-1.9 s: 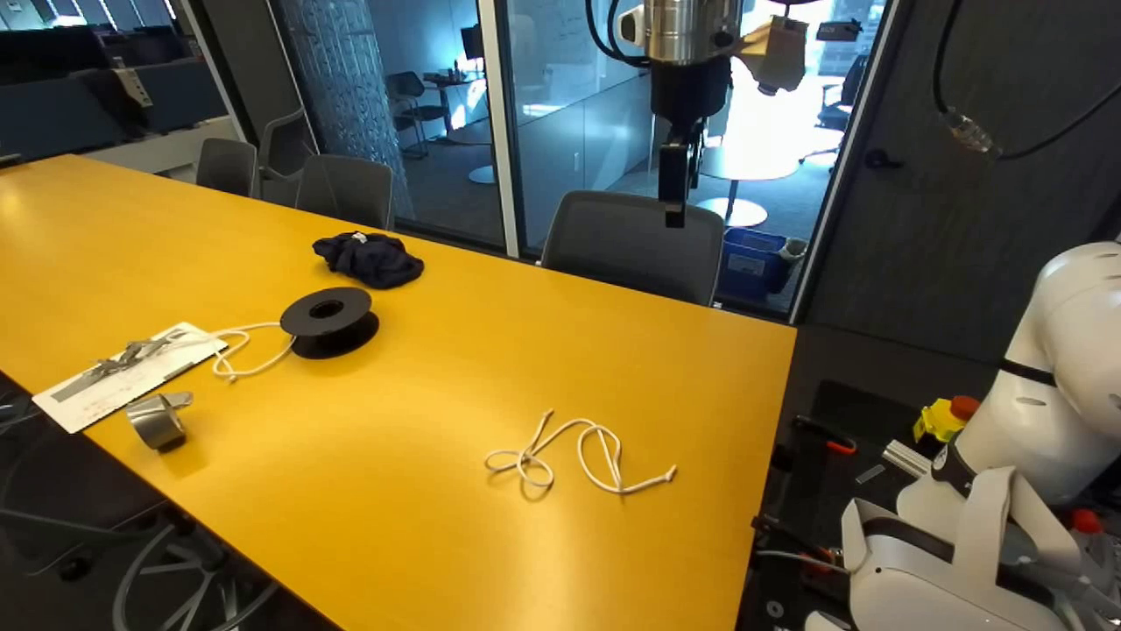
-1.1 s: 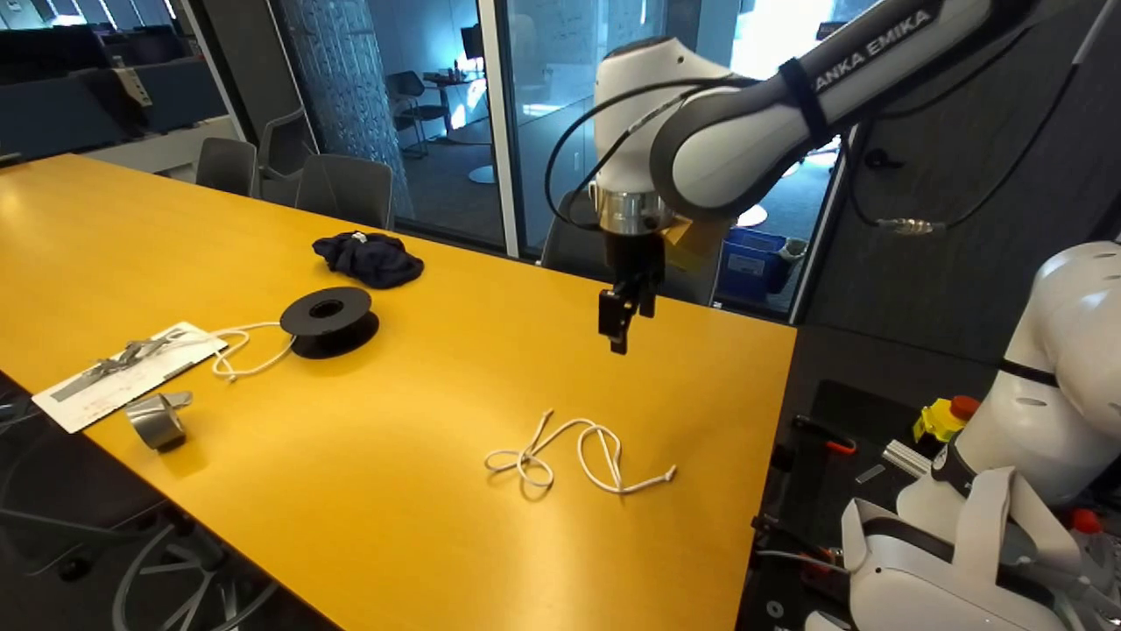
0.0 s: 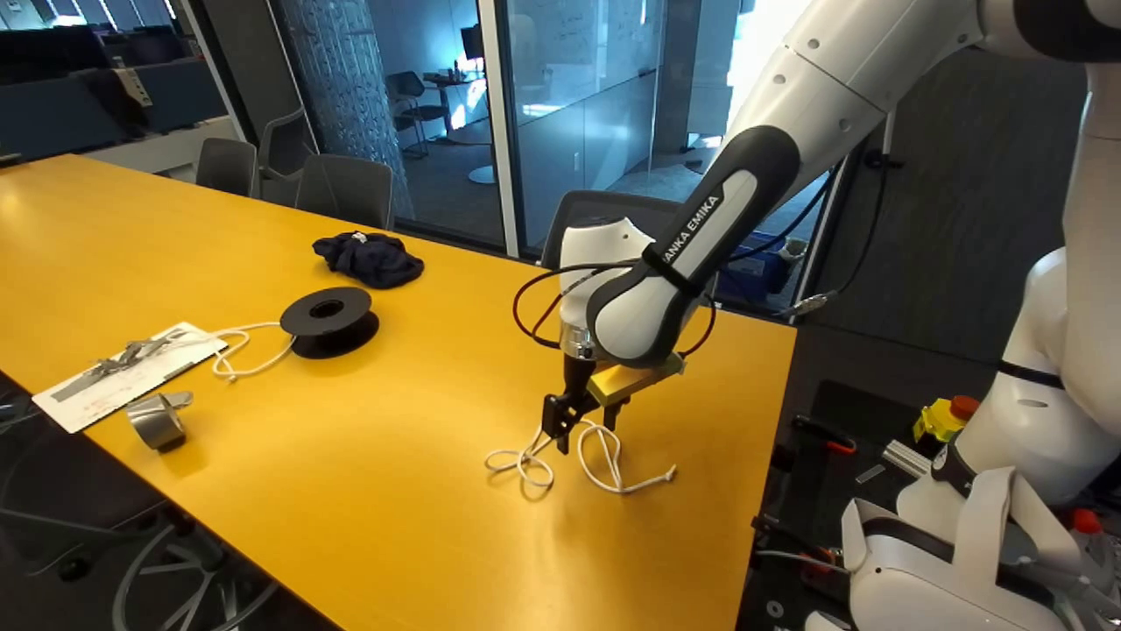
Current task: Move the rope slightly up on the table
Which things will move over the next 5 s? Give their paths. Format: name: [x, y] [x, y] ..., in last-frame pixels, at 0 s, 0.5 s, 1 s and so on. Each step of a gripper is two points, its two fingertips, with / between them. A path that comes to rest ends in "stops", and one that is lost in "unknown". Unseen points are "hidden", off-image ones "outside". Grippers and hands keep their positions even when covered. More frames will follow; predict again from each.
white rope: [575, 456] [575, 456] [575, 456] [575, 456] [573, 454] [568, 431] [567, 393] [573, 372] [569, 372] [573, 377] [584, 384]
gripper: [607, 428]/[565, 450] [605, 444]/[563, 466] [602, 456]/[560, 477] [592, 461]/[570, 473] [577, 460]/[575, 461] [573, 384]/[572, 385] [603, 284]/[602, 285] [640, 226]/[638, 227] [631, 234]/[629, 234] [645, 254]/[643, 254] [677, 281]/[675, 281]

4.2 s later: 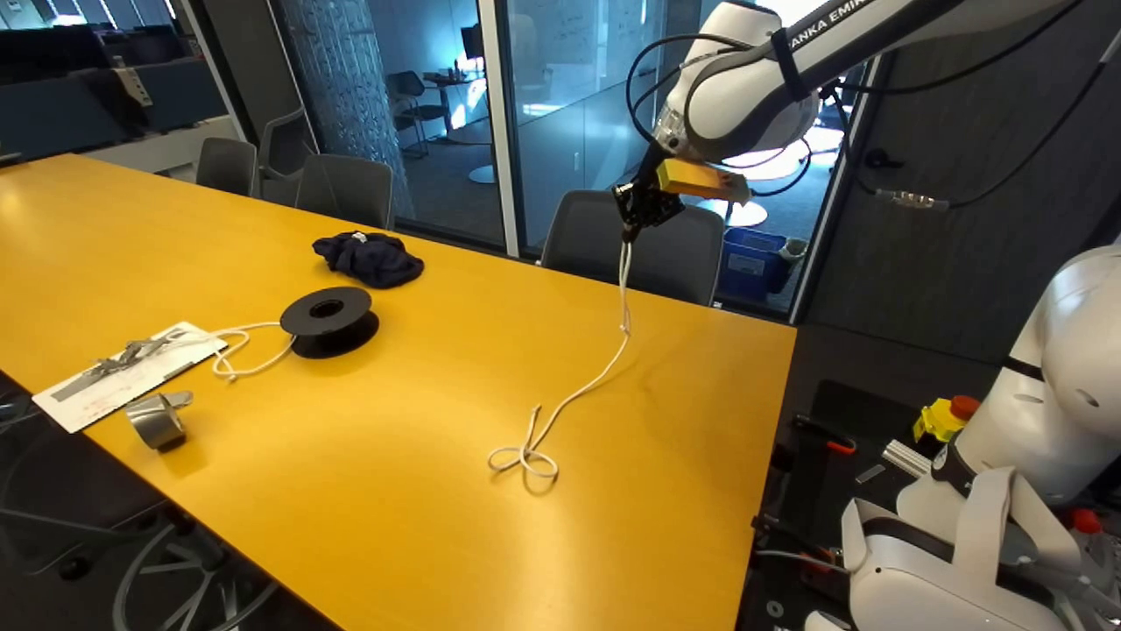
white rope: [566, 373] [577, 380] [588, 387] [595, 394] [586, 399] [584, 404] [596, 408] [608, 412] stops
gripper: [628, 240]/[626, 240] [658, 265]/[657, 265] [688, 290]/[686, 290] [690, 302]/[689, 302] [642, 298]/[641, 298] [678, 331]/[677, 331] [698, 355]/[697, 355] [709, 367]/[698, 364] [707, 360]/[677, 354] [677, 343]/[642, 351] [619, 333]/[589, 356]

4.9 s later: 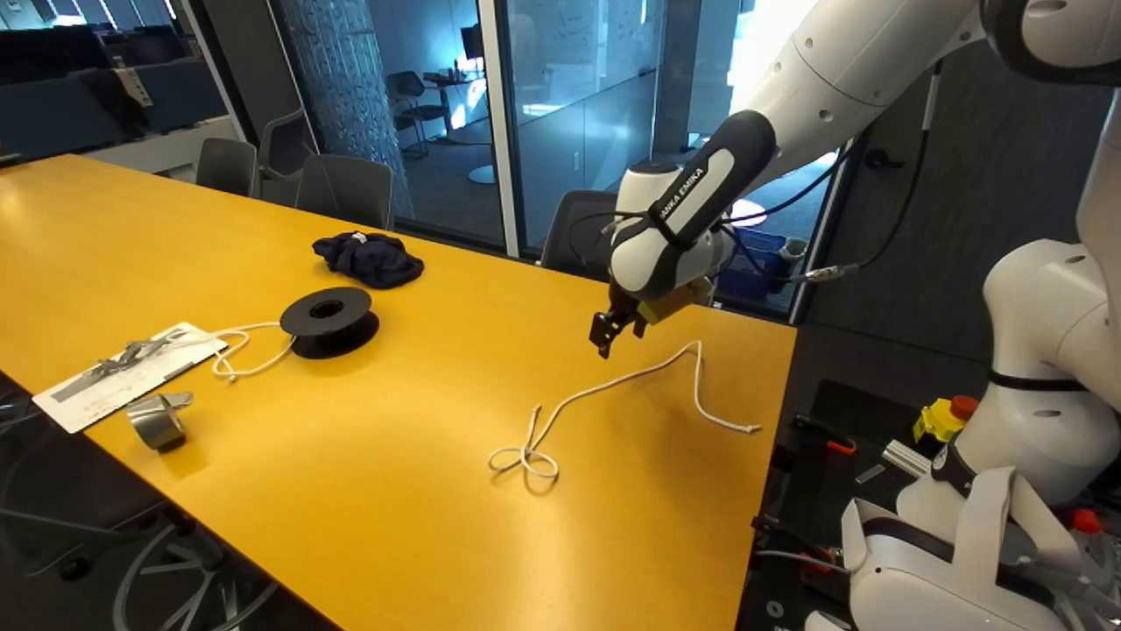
white rope: [617, 412] [617, 412] [617, 412] [617, 412] [617, 412] [617, 412] [617, 412] [606, 402] [598, 391] [604, 383] [609, 376]
gripper: [638, 336]/[607, 356] [577, 357]/[552, 388] [572, 409]/[554, 445] [560, 427]/[546, 466] [545, 441]/[531, 481] [544, 449]/[531, 488] [540, 462]/[534, 479] [515, 441]/[515, 443] [466, 372]/[465, 373] [474, 340]/[473, 342] [510, 323]/[510, 324]

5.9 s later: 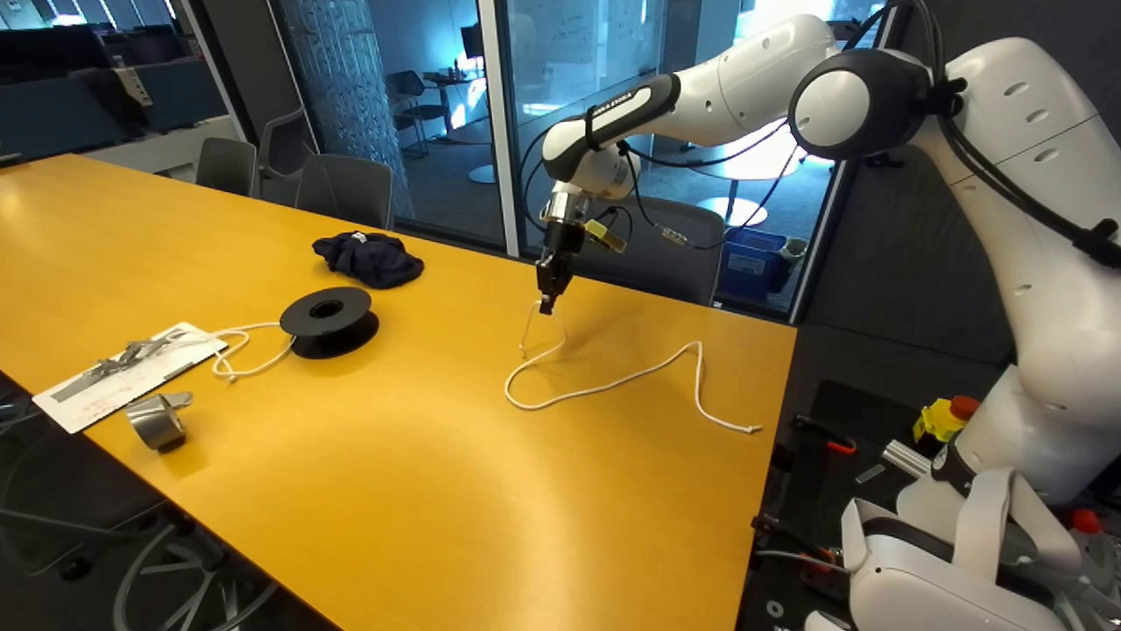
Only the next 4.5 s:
gripper: [548, 315]/[547, 315] [556, 310]/[556, 310] [566, 300]/[556, 301] [586, 281]/[564, 292] [611, 259]/[589, 278] [661, 236]/[639, 258] [720, 232]/[699, 258] [716, 238]/[701, 265] stops

